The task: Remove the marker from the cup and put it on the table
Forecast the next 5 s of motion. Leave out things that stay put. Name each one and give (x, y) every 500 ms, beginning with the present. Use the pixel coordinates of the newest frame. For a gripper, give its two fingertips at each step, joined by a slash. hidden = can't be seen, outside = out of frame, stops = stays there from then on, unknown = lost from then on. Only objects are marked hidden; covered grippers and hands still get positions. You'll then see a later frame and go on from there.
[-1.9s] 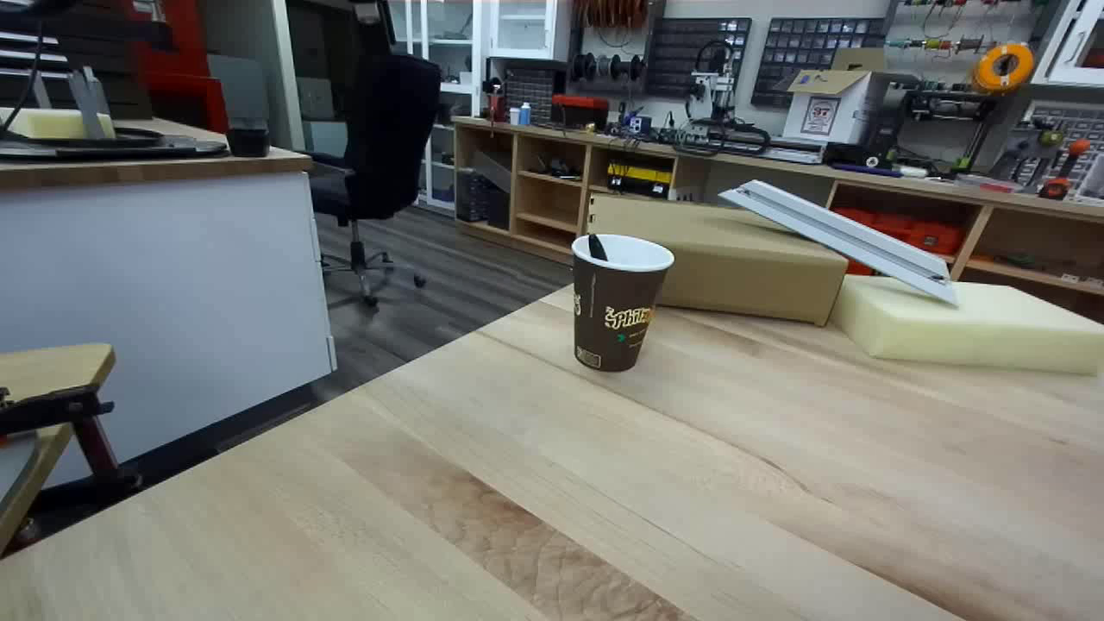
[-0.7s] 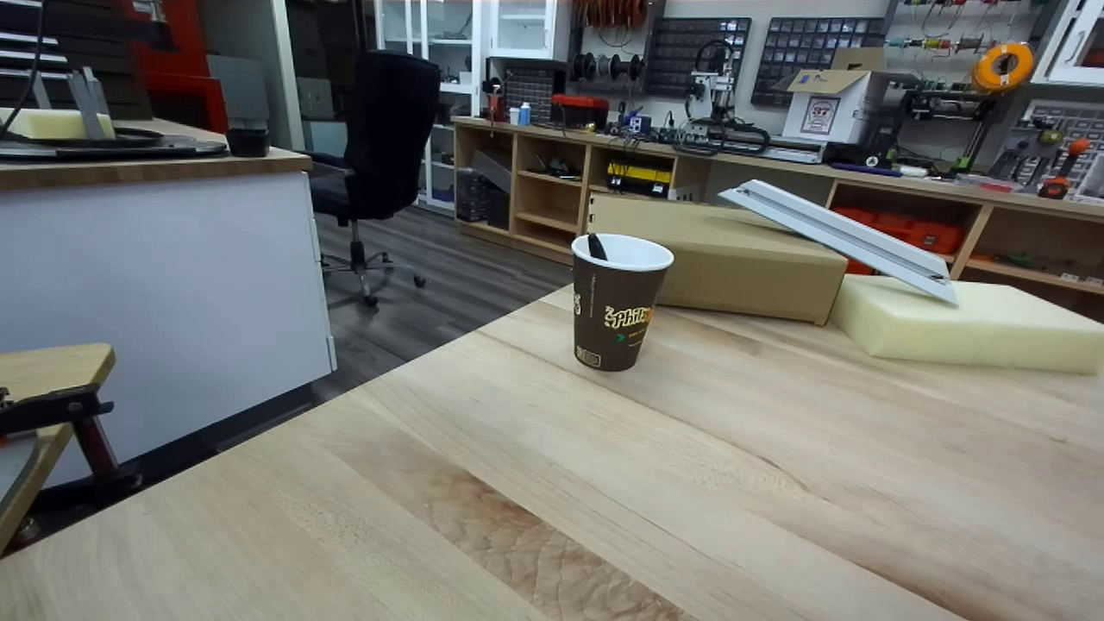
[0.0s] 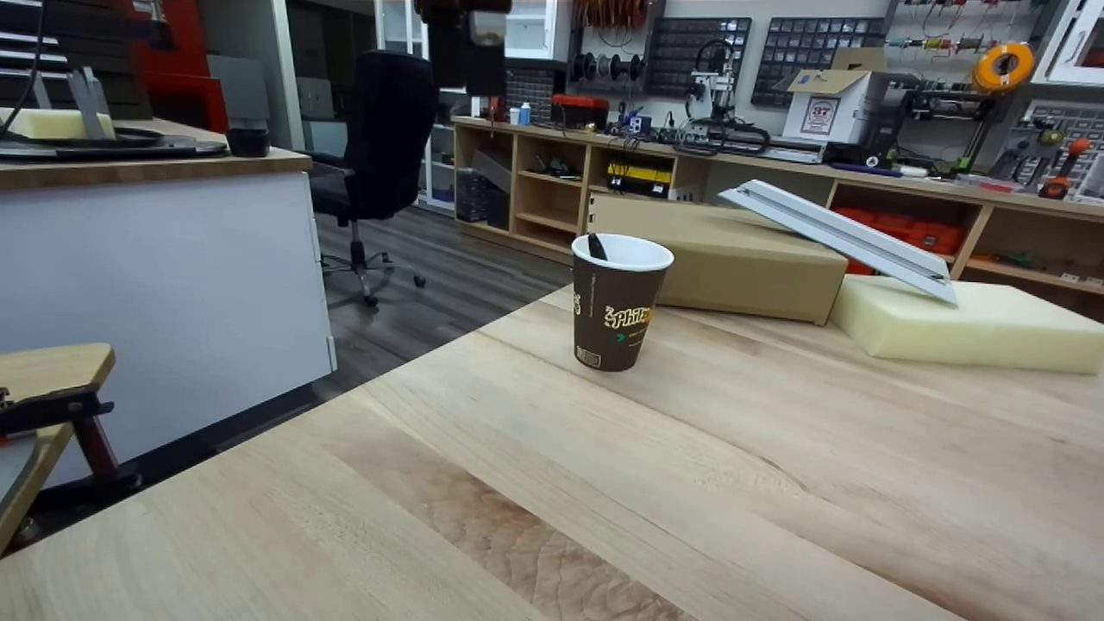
black robot gripper: (448, 86)/(486, 95) (511, 155)/(562, 182) (537, 209)/(588, 244) (561, 225)/(611, 250) (578, 239)/(615, 257) (598, 255)/(613, 264) (592, 255)/(623, 270) (571, 241)/(634, 268) (557, 228)/(627, 261) (552, 228)/(610, 258) (547, 231)/(592, 256)

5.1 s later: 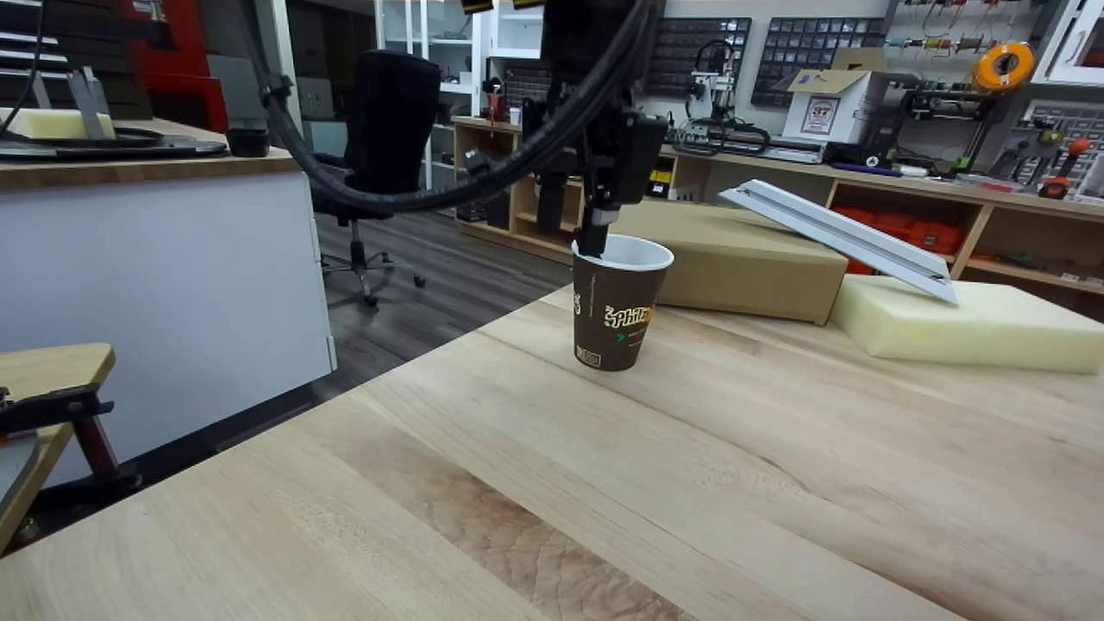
gray marker with black cap: (605, 291) (607, 289) (609, 286) (607, 287) (605, 288) (605, 288) (608, 285) (616, 279) (626, 270) (630, 219) (631, 160)
black robot gripper: (547, 231)/(590, 255) (556, 239)/(583, 254) (566, 247)/(576, 252) (560, 240)/(587, 253) (555, 228)/(606, 253) (567, 233)/(607, 251) (581, 236)/(600, 245) (590, 226)/(603, 232) (598, 211)/(610, 216) (596, 154)/(608, 159) (593, 90)/(606, 96)

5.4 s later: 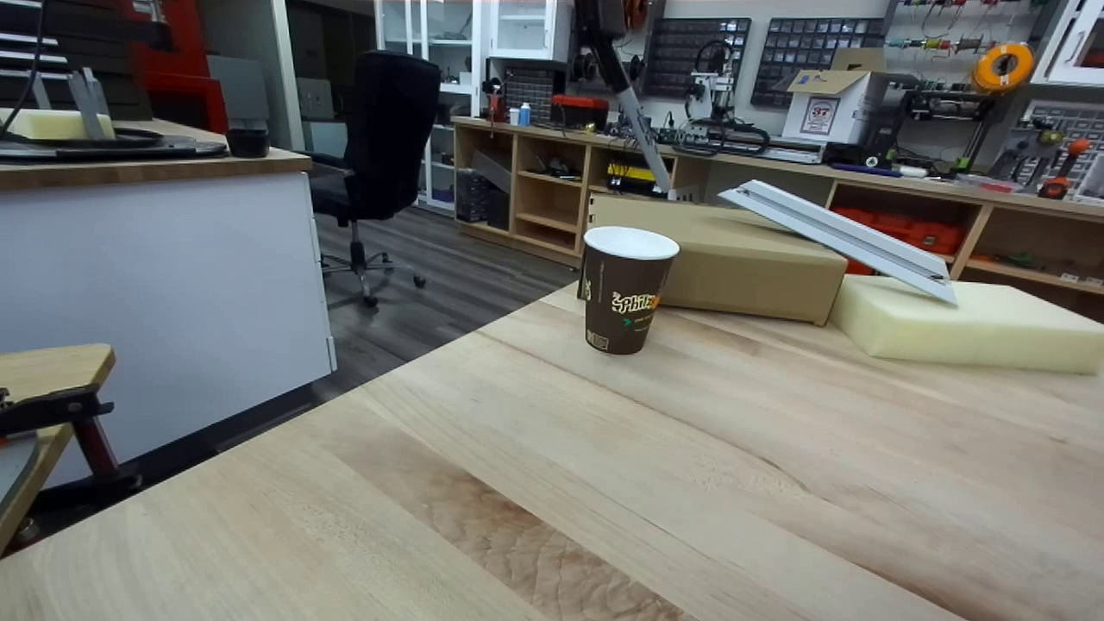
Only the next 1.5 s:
gray marker with black cap: (633, 114) (634, 212) (617, 316) (481, 464)
black robot gripper: (590, 40)/(604, 45) outside outside (550, 5)/(571, 14)

